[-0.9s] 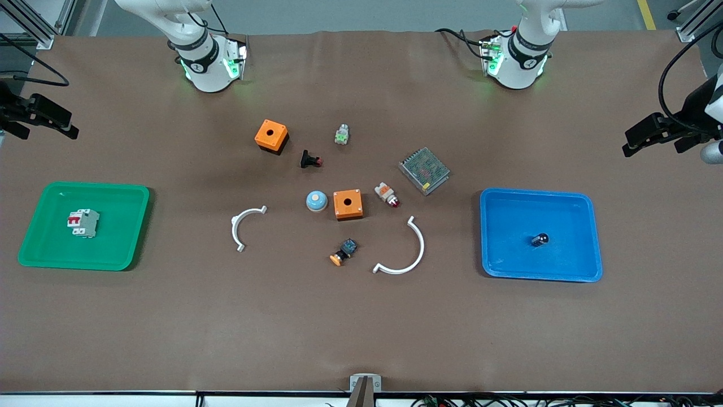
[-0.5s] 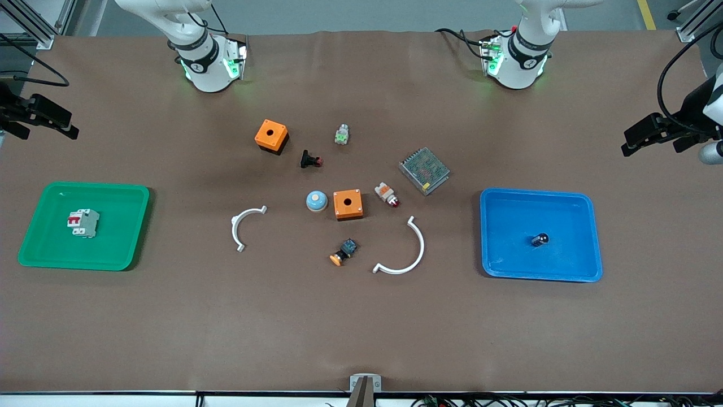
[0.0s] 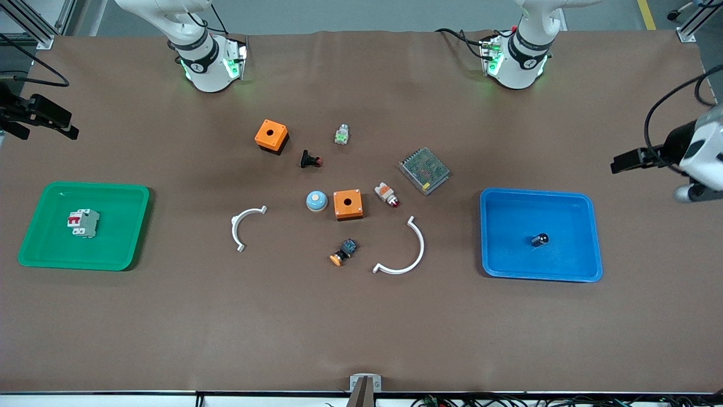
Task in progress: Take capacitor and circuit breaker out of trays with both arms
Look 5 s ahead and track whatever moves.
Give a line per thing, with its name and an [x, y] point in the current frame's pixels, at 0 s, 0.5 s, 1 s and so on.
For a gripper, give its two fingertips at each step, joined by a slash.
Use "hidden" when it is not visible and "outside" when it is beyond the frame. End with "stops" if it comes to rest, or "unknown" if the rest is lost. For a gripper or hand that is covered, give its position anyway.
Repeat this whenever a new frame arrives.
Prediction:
white and red circuit breaker: [82, 223] [82, 223] [82, 223] [82, 223] [82, 223] [82, 223] [82, 224] [79, 223] [162, 226] [220, 230] [253, 235]
small black capacitor: [540, 240] [540, 240] [540, 240] [540, 240] [537, 239] [533, 239] [535, 235] [504, 225] [429, 229] [395, 236] [389, 243]
robot's left gripper: [613, 170]/[654, 165] [577, 203]/[611, 198] [546, 221]/[576, 217] [536, 236]/[565, 233] [526, 243]/[554, 241] [527, 243]/[546, 241] [531, 243]/[542, 242] [504, 227]/[516, 225] [424, 227]/[435, 224] [399, 237]/[409, 232] [395, 243]/[404, 238]
robot's right gripper: [30, 135]/[75, 135] [39, 165]/[80, 167] [6, 199]/[45, 199] [33, 220]/[67, 217] [54, 224]/[84, 220] [65, 224]/[93, 220] [80, 225]/[92, 223] [72, 225]/[85, 223] [162, 225]/[175, 225] [241, 228]/[254, 230] [258, 234]/[270, 236]

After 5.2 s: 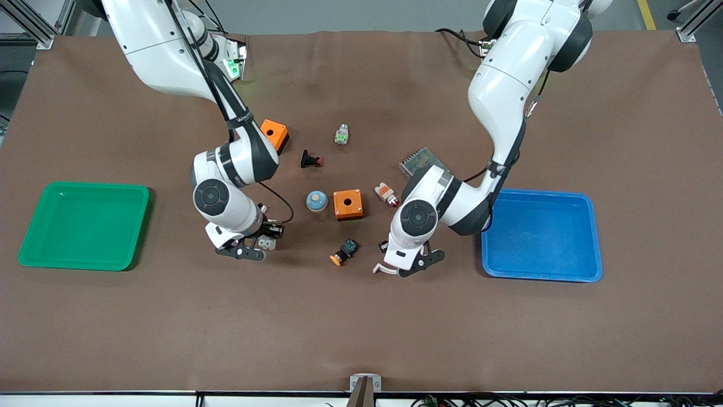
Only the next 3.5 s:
white and red circuit breaker: [267, 236] [272, 234] [278, 231] stops
robot's left gripper: [394, 244]/[403, 240] [388, 254]/[412, 243] [424, 245]/[457, 233] [514, 206]/[553, 200] [573, 166]/[613, 162] [614, 153]/[659, 151] [618, 159]/[664, 157] [620, 159]/[666, 157]
robot's right gripper: [263, 234]/[275, 235] [275, 230]/[287, 231] [252, 233]/[280, 236] [165, 223]/[201, 223] [76, 190]/[117, 192] [42, 183]/[83, 183] [31, 184]/[75, 183] [16, 168]/[61, 169]

